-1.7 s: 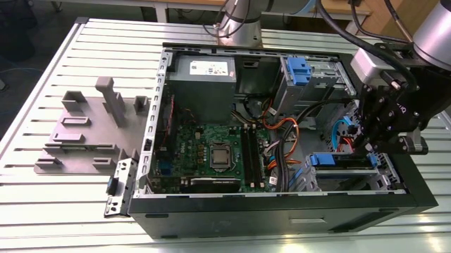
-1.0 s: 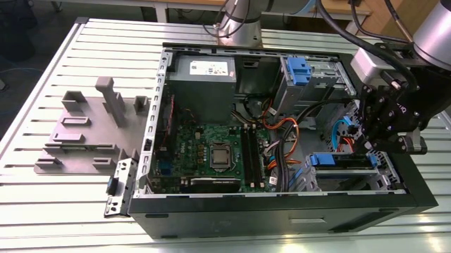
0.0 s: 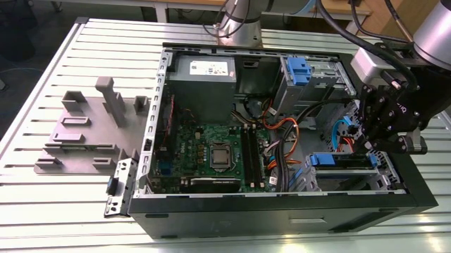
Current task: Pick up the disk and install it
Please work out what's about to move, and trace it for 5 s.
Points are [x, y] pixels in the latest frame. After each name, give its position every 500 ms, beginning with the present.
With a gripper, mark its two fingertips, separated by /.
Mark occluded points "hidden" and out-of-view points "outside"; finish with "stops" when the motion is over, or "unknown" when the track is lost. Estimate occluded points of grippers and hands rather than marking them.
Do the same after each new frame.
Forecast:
gripper: [360, 150]/[360, 150] [358, 150]/[358, 150] [354, 150]/[355, 150] [350, 150]/[351, 150] [350, 149]/[350, 149] [351, 147]/[351, 148] [353, 145]/[353, 145] [355, 141]/[355, 142] [356, 138]/[356, 139] [355, 135]/[355, 135] [354, 132]/[354, 132]

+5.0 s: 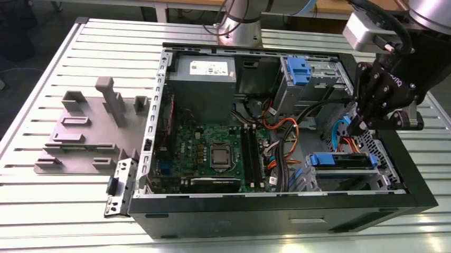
gripper: [354, 132]/[354, 132] [353, 128]/[353, 128] [352, 125]/[352, 125] [351, 123]/[351, 124] [350, 122]/[352, 126] [350, 122]/[352, 126] [346, 115]/[355, 133] [344, 118]/[354, 135] [345, 121]/[352, 134] [346, 124]/[351, 132] [346, 125]/[350, 133]

